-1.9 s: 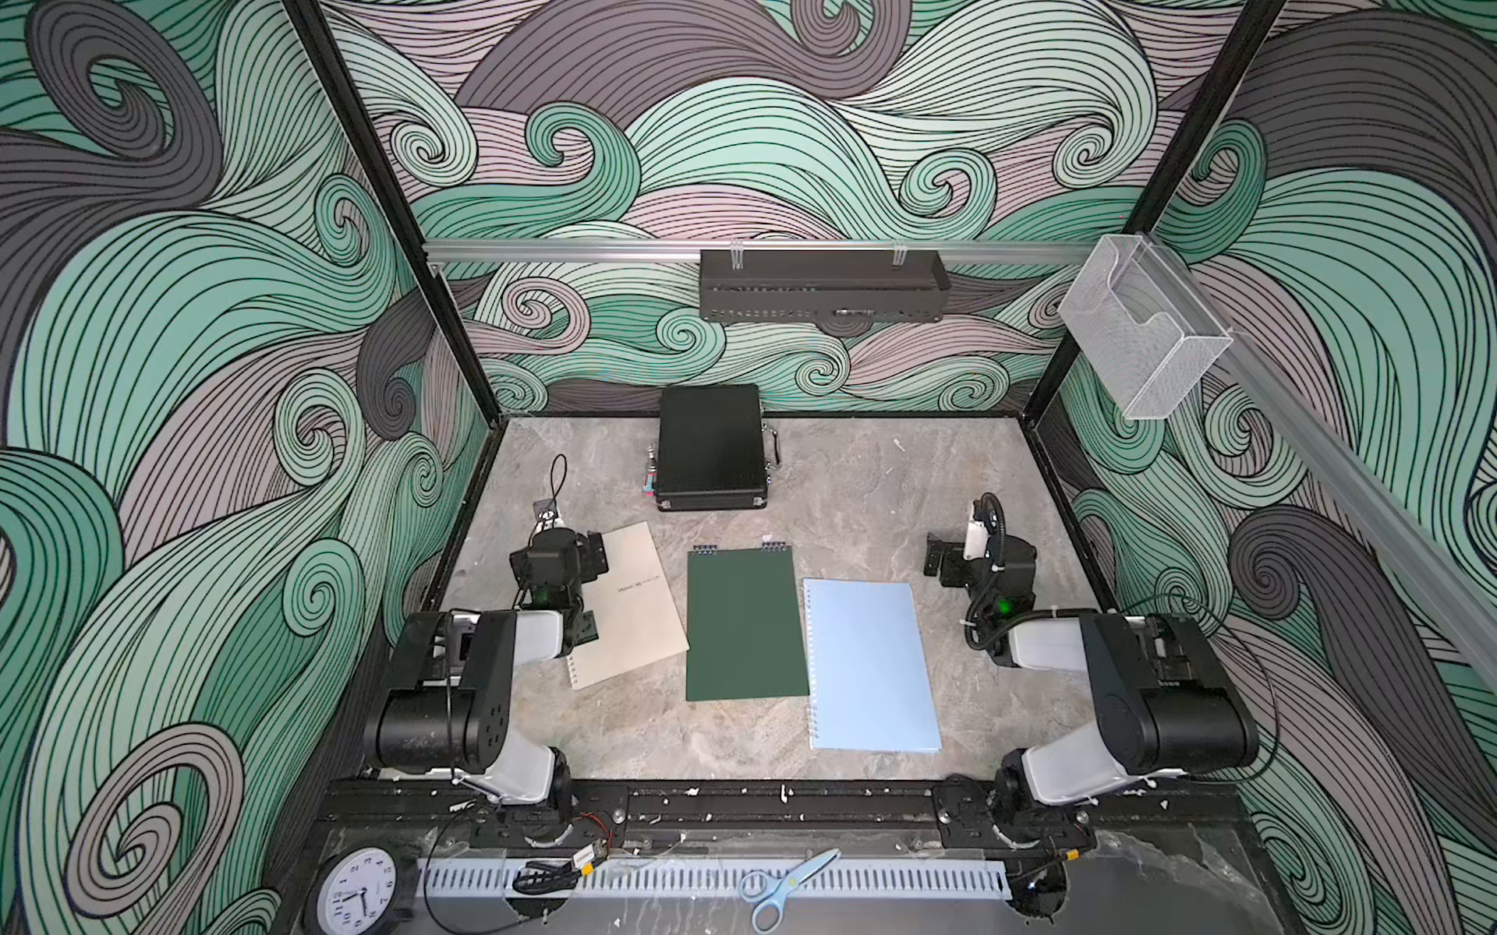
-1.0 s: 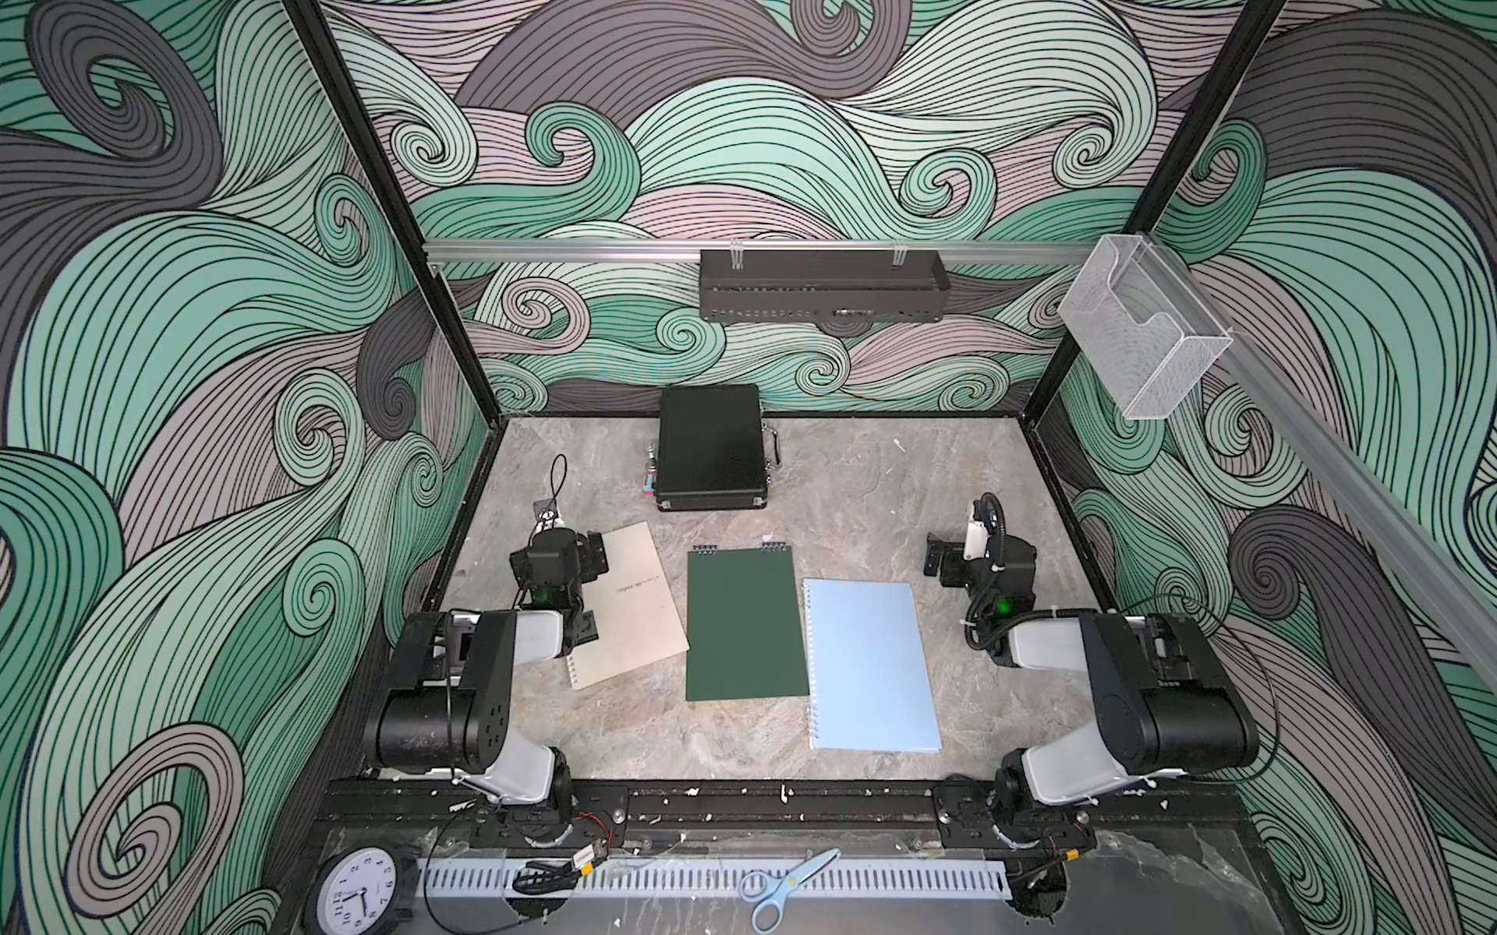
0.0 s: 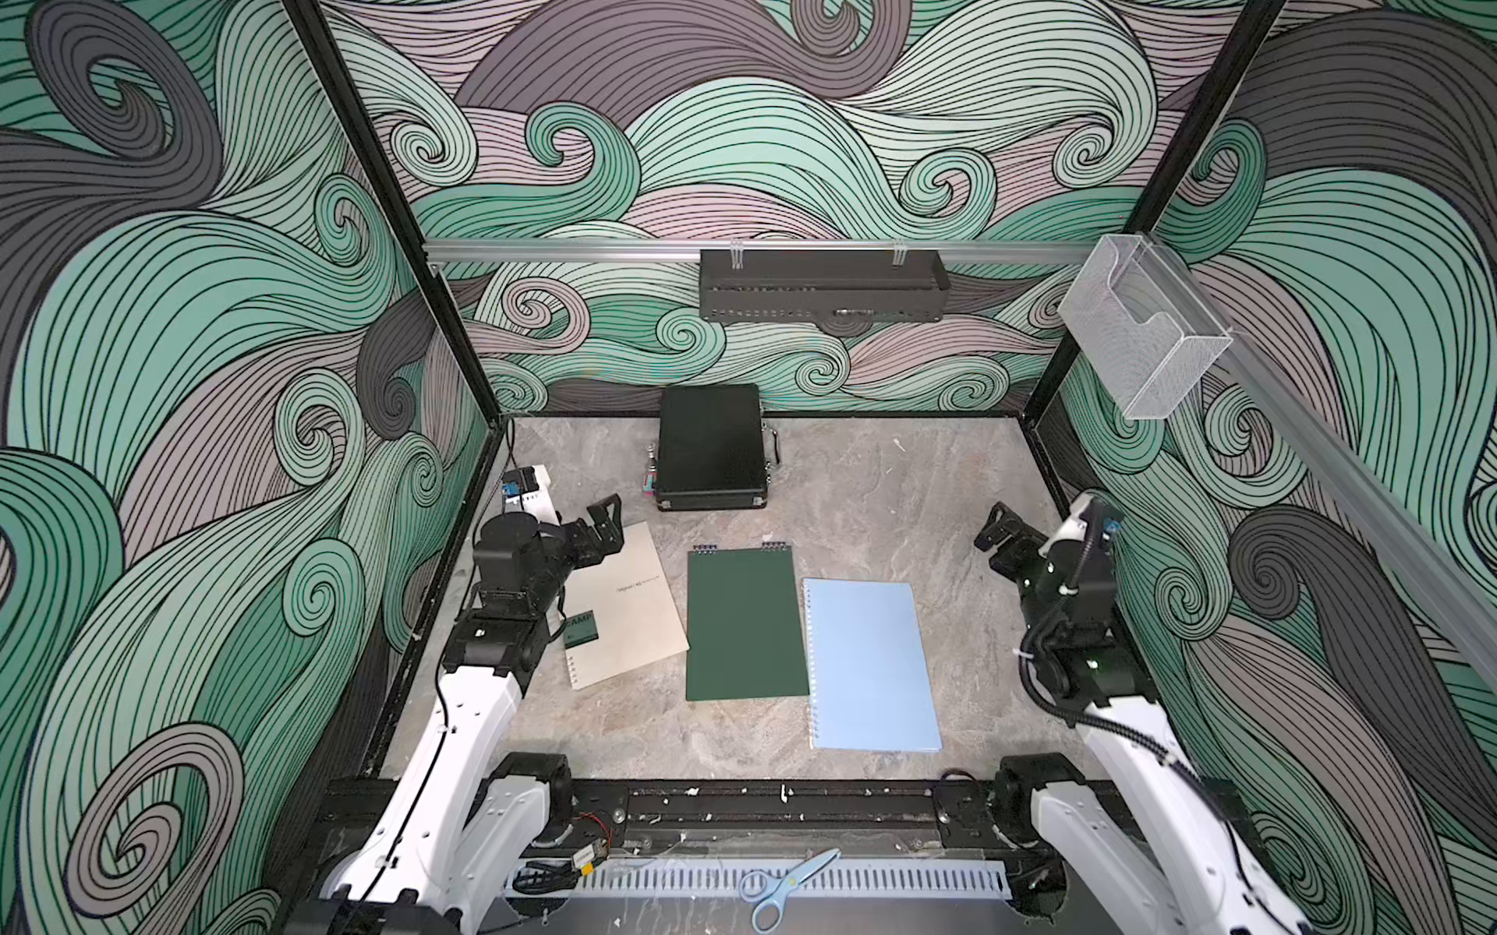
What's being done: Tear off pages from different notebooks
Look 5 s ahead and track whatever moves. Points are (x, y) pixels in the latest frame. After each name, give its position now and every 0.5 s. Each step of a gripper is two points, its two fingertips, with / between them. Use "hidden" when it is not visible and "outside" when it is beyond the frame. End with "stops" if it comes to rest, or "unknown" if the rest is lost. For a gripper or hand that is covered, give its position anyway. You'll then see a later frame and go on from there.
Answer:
robot's left gripper: (562, 514)/(616, 499) (562, 589)/(607, 560) (591, 589)/(620, 558) (715, 587)/(747, 570) (762, 607)/(796, 594) (787, 600)/(819, 588) (813, 596)/(845, 585) (826, 571)/(858, 562) (801, 562)/(842, 554) (771, 596)/(820, 592) (794, 607)/(836, 600)
robot's right gripper: (998, 506)/(1052, 539) (975, 584)/(1022, 623) (940, 628)/(984, 666) (926, 631)/(970, 670) (921, 628)/(962, 667) (920, 624)/(961, 662) (911, 611)/(949, 650) (904, 583)/(939, 623) (919, 568)/(954, 610) (935, 610)/(974, 654) (929, 632)/(970, 673)

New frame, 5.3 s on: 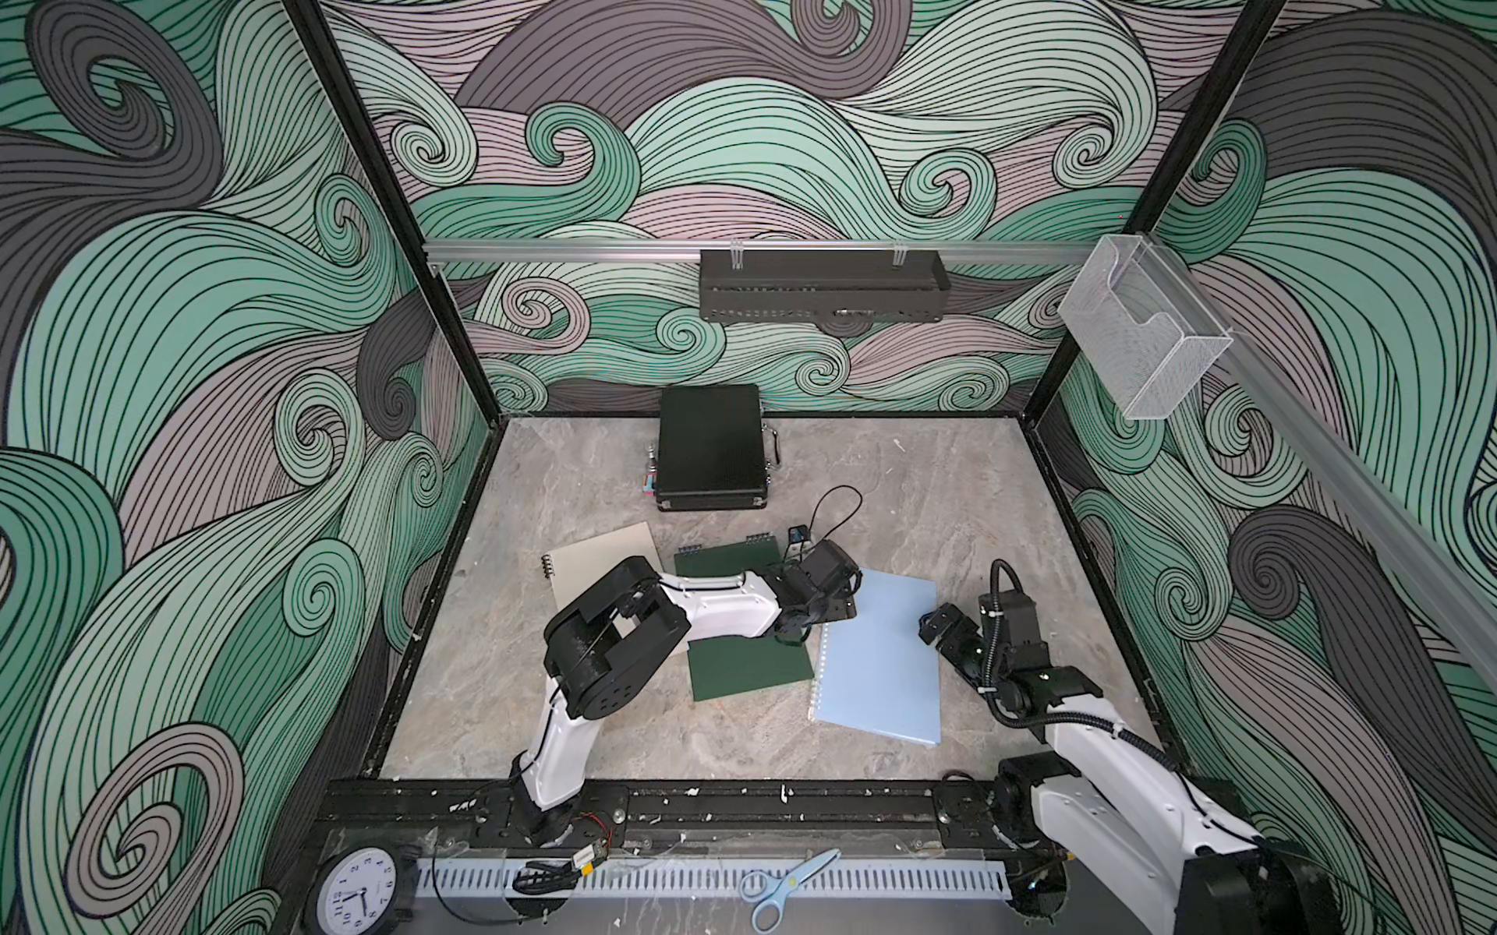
light blue spiral notebook: (879, 654) (879, 654) (869, 632) (868, 626) (868, 627) (867, 626) (865, 623) stops
robot's left gripper: (806, 604)/(848, 597) (819, 589)/(859, 582) (805, 550)/(840, 540) (787, 565)/(829, 556) (810, 594)/(854, 585) (816, 589)/(861, 580) (817, 580)/(862, 571) (817, 581)/(861, 572) (816, 580)/(860, 571) (807, 582)/(856, 573) (799, 550)/(851, 549)
robot's right gripper: (922, 620)/(962, 660) (905, 588)/(938, 626) (890, 551)/(917, 585) (904, 571)/(938, 606) (888, 584)/(919, 614) (895, 592)/(921, 617) (900, 588)/(924, 611) (903, 581)/(920, 599) (894, 577)/(907, 592) (899, 574)/(910, 586) (901, 556)/(909, 565)

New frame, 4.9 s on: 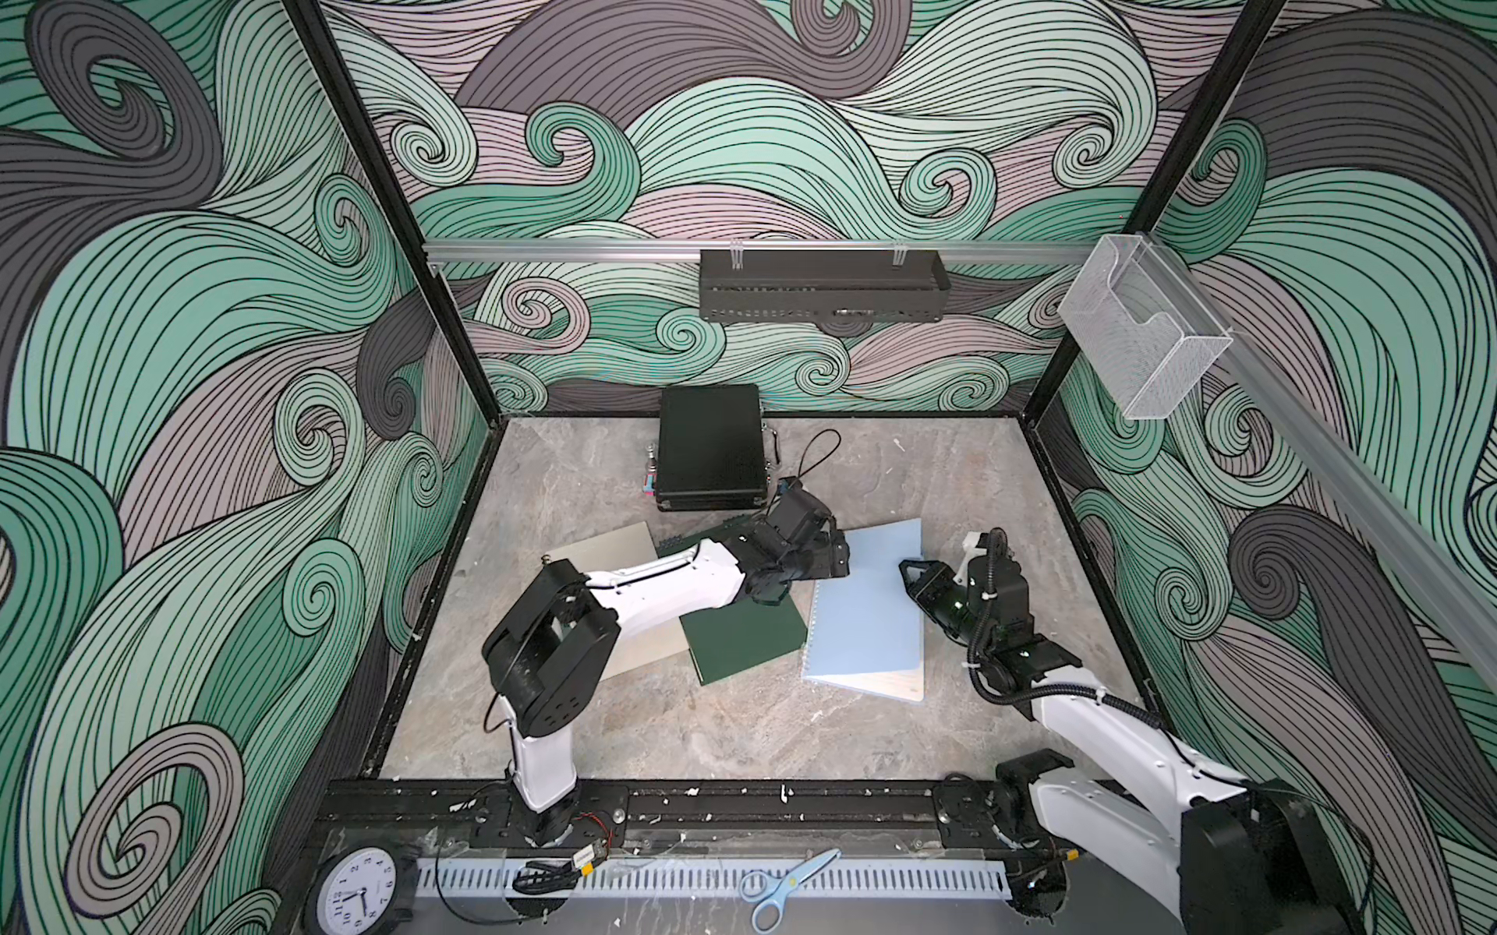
robot's left gripper: (795, 557)/(847, 553) (834, 562)/(885, 574) (837, 561)/(888, 575) (831, 559)/(880, 573) (820, 552)/(850, 557) (819, 546)/(829, 547) (811, 541)/(835, 544) (814, 539)/(824, 540) (813, 538)/(815, 538) (813, 534)/(814, 534) (802, 528)/(804, 528)
robot's right gripper: (901, 564)/(909, 573) (894, 535)/(901, 543) (868, 529)/(873, 535) (849, 513)/(856, 520) (843, 511)/(850, 519) (858, 498)/(873, 512) (874, 494)/(899, 518) (840, 502)/(871, 526) (849, 499)/(881, 523) (877, 523)/(916, 546) (903, 584)/(943, 613)

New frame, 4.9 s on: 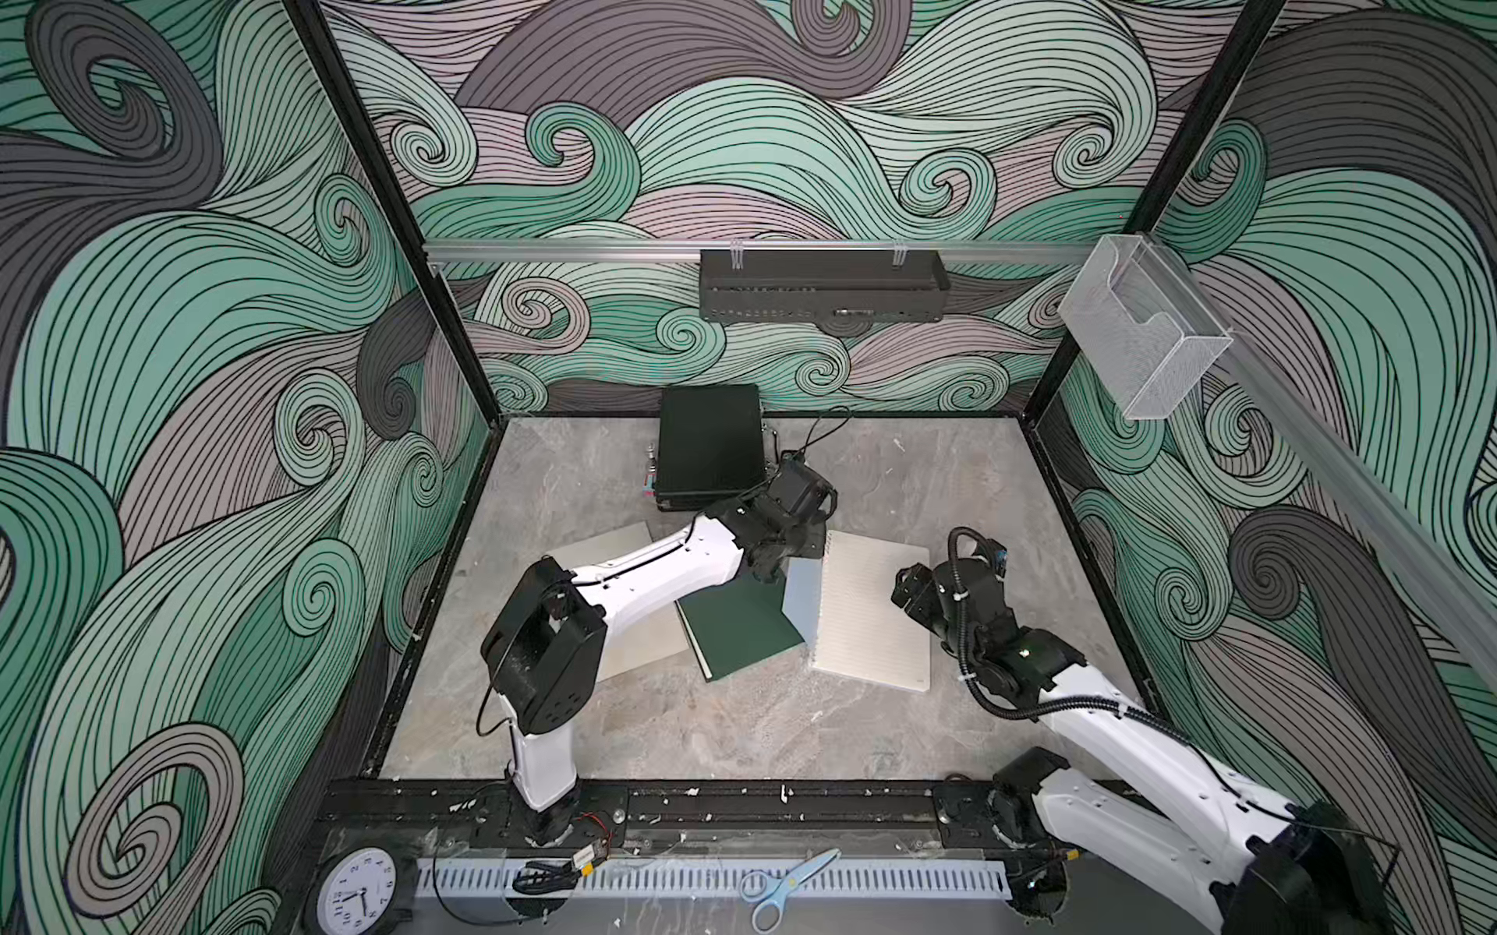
robot's right gripper: (900, 574)/(940, 602) (917, 607)/(961, 641) (913, 617)/(945, 638) (918, 612)/(946, 633) (917, 612)/(938, 628) (924, 620)/(943, 636) stops

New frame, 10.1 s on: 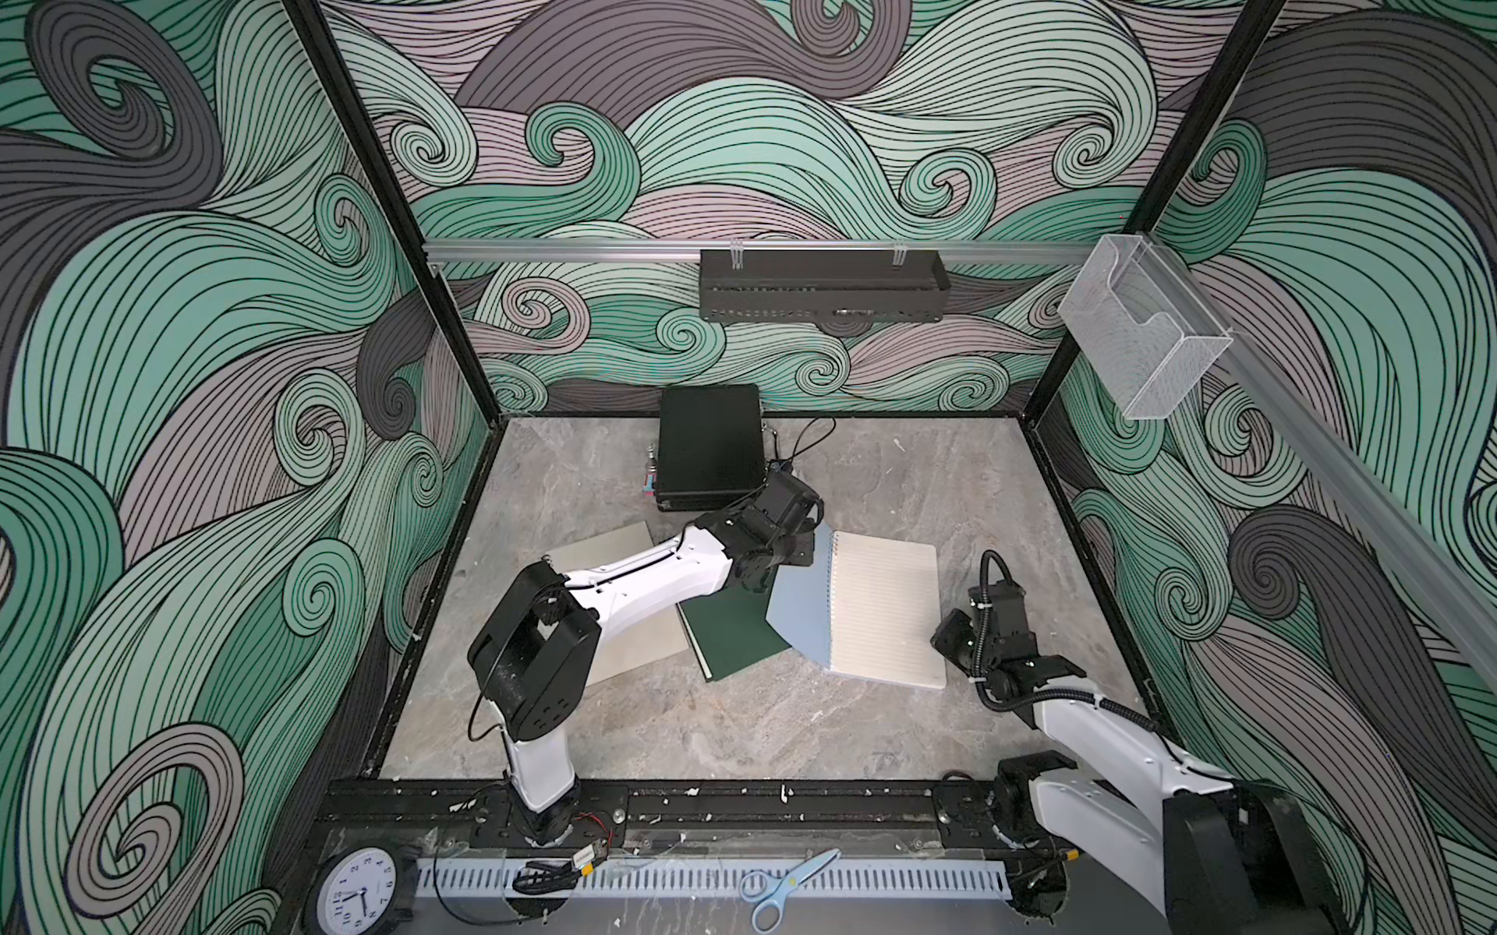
robot's right gripper: (938, 628)/(946, 635) (937, 630)/(943, 635) (936, 628)/(942, 632) (930, 626)/(935, 630) (927, 628)/(934, 634) (910, 625)/(920, 635) (899, 614)/(914, 633) (907, 618)/(923, 641) (919, 614)/(938, 635) (922, 626)/(941, 643) (931, 623)/(951, 640)

